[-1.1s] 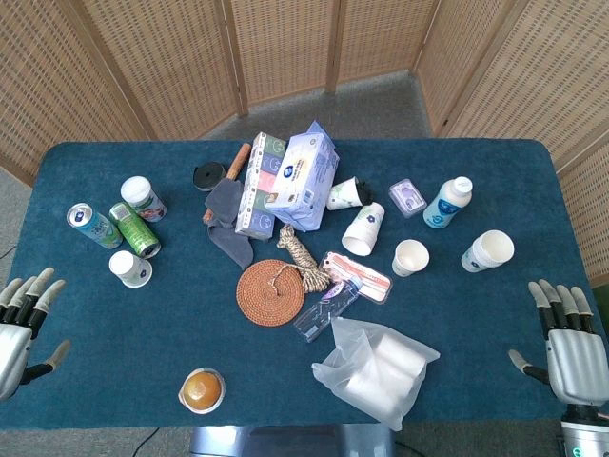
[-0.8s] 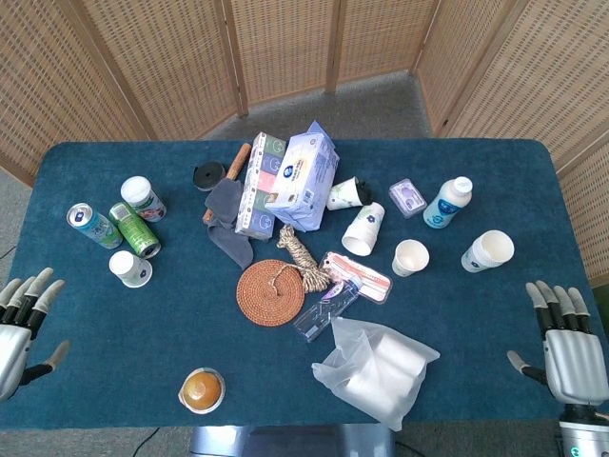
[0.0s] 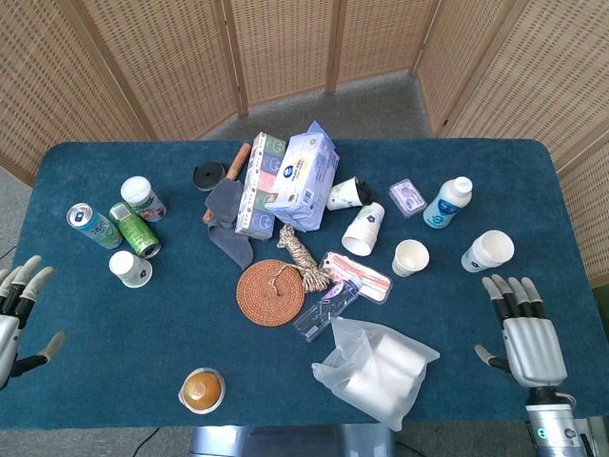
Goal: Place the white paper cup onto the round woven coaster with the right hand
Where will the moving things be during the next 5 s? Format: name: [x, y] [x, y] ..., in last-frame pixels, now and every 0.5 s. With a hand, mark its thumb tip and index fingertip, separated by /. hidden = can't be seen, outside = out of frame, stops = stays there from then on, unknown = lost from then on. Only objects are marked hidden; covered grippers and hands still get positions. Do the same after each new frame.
white paper cup: [410, 258] [410, 258] [410, 258] [410, 258] [410, 258] [411, 259] [397, 258] [353, 272] [296, 294] [275, 306] [272, 305]
left robot hand: [63, 333]/[51, 269] [65, 334]/[54, 270] [66, 336]/[56, 272] [65, 334]/[55, 271] [68, 337]/[60, 273] [71, 338]/[64, 275] [72, 338]/[64, 275] [69, 337]/[61, 274] [66, 336]/[55, 273] [59, 336]/[46, 272] [53, 335]/[37, 271]
right robot hand: [477, 347]/[484, 278] [415, 315]/[408, 250] [394, 297]/[382, 237] [399, 284]/[387, 228] [404, 274]/[394, 229] [408, 270]/[399, 236] [397, 270]/[388, 238] [356, 284]/[344, 251] [300, 308]/[284, 274] [279, 319]/[263, 286] [274, 318]/[258, 285]

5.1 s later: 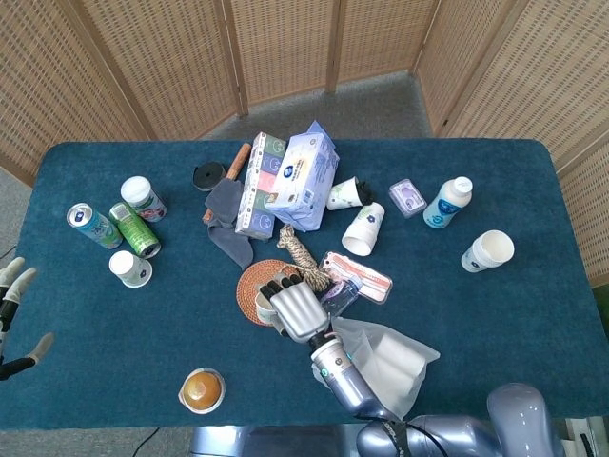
white paper cup: [271, 305] [270, 296] [274, 290] [275, 288] [274, 289] [273, 289] [266, 288] [261, 289] stops
right robot hand: [273, 317]/[257, 285] [272, 306]/[258, 274] [278, 297]/[264, 269] [279, 296]/[265, 269] [277, 300]/[262, 272] [274, 304]/[258, 273] [270, 308]/[252, 273] [272, 312]/[250, 273] [293, 303]/[272, 262] [360, 284]/[349, 235] [431, 291]/[432, 236]

